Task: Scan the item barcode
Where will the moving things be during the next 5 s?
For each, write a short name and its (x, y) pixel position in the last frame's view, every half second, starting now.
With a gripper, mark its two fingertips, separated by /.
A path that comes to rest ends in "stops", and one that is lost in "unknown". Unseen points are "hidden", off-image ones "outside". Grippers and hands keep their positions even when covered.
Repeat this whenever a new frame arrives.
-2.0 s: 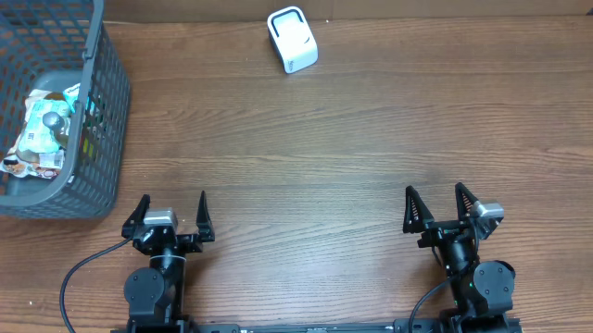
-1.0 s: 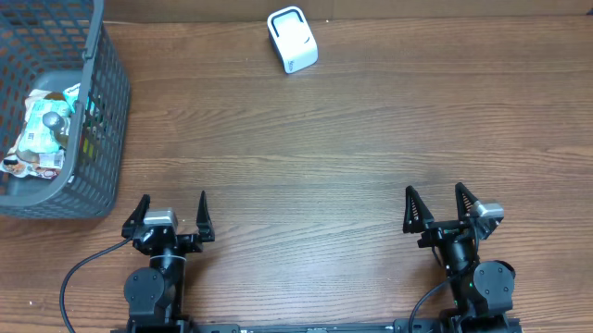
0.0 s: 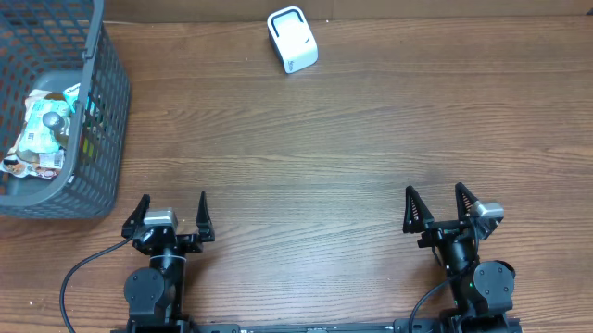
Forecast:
robot's left gripper: (150, 196)/(200, 194) (150, 196)/(200, 194) (150, 196)/(200, 194) (147, 196)/(198, 193) (142, 194)/(194, 190) (116, 196)/(176, 190) (110, 191)/(172, 186) (129, 168)/(189, 169) (156, 119)/(209, 128) (168, 130)/(177, 129) (80, 60)/(131, 51)

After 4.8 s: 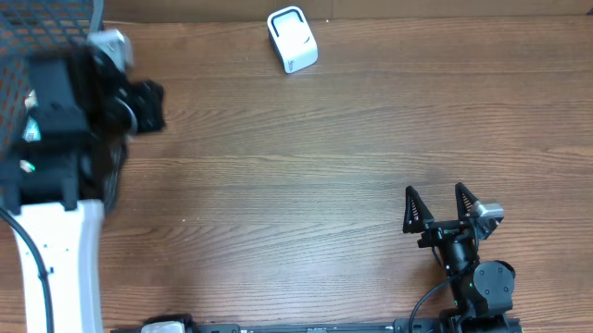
yellow bottle with silver cap: hidden (72, 137) (72, 137) (72, 137) (72, 137) (73, 137) (41, 84) (8, 31) (101, 26) (208, 74) (285, 109)
robot's left gripper: (136, 94)/(156, 90) (10, 58)/(76, 39) outside/(52, 86) (39, 132)/(87, 122) (56, 135)/(87, 129) (64, 134)/(79, 131) (28, 101)/(45, 97) outside (82, 21)/(103, 20) (196, 67)/(213, 70) (289, 98)/(302, 103)

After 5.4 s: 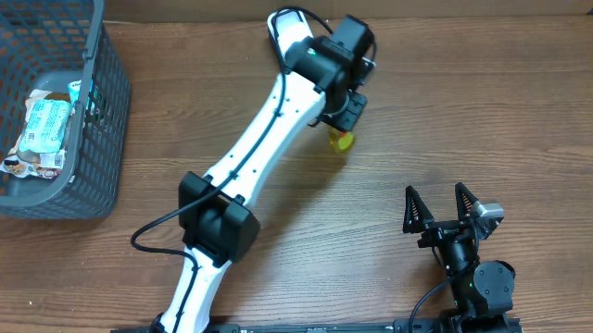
yellow bottle with silver cap: (342, 132) (353, 143) (348, 154) stops
robot's left gripper: (336, 115)/(348, 122) (349, 132)/(361, 139) (345, 143)/(357, 150) (344, 146)/(356, 152) (343, 145)/(356, 152) (339, 143)/(361, 155) (331, 139)/(371, 160) (332, 140)/(371, 160) (333, 116)/(377, 137) (197, 8)/(260, 10) (66, 4)/outside

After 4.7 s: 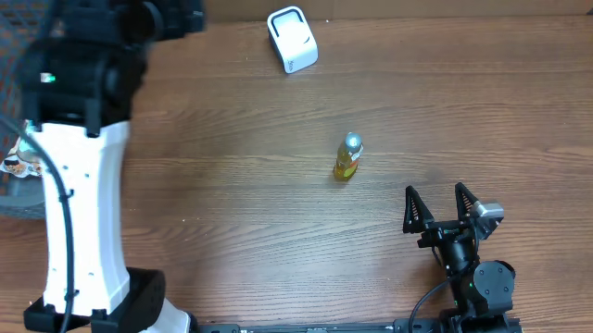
small teal Kleenex tissue pack: hidden (82, 97) (82, 97) (82, 97) (82, 97) (82, 97) hidden hidden hidden (55, 70) (166, 94)
robot's left gripper: outside (45, 7)/outside outside outside/(40, 63) (28, 102)/(72, 81) (57, 106)/(98, 91) (73, 116)/(110, 101) (80, 115)/(103, 107) (36, 86)/(63, 75) outside/(26, 24) (164, 83)/(196, 76)

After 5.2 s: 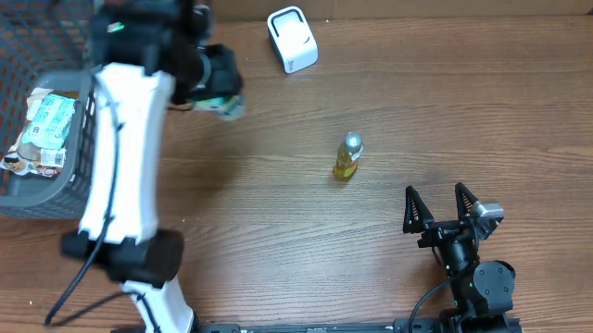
small teal Kleenex tissue pack: (221, 102) (288, 124) (304, 136) (308, 144) stops
robot's left gripper: (209, 93)/(239, 87) (277, 118)/(304, 116) (294, 120)/(320, 119) (298, 137)/(322, 137) (288, 145)/(324, 145) (280, 141)/(321, 143) (259, 84)/(300, 86) (152, 24)/(152, 24) outside outside outside/(49, 108)

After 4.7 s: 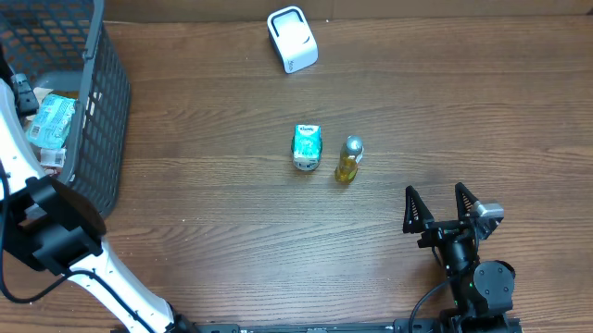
light teal wipes packet: (49, 121) (49, 122) (51, 122) (52, 120) (54, 118) (56, 117) (52, 110) (44, 100) (8, 38) (30, 15) (144, 54)
beige and brown snack bag: (41, 135) (41, 135) (41, 135) (45, 134) (49, 132) (53, 130) (54, 127) (53, 120) (27, 67) (63, 54) (165, 91)
robot's left gripper: outside/(23, 111) (11, 123)/(59, 112) (28, 133)/(71, 121) (43, 131)/(73, 118) (37, 132)/(77, 116) (33, 127)/(75, 113) (54, 131)/(72, 127) (51, 123)/(57, 122) outside/(3, 59) (13, 31)/(22, 30) (162, 75)/(169, 75)

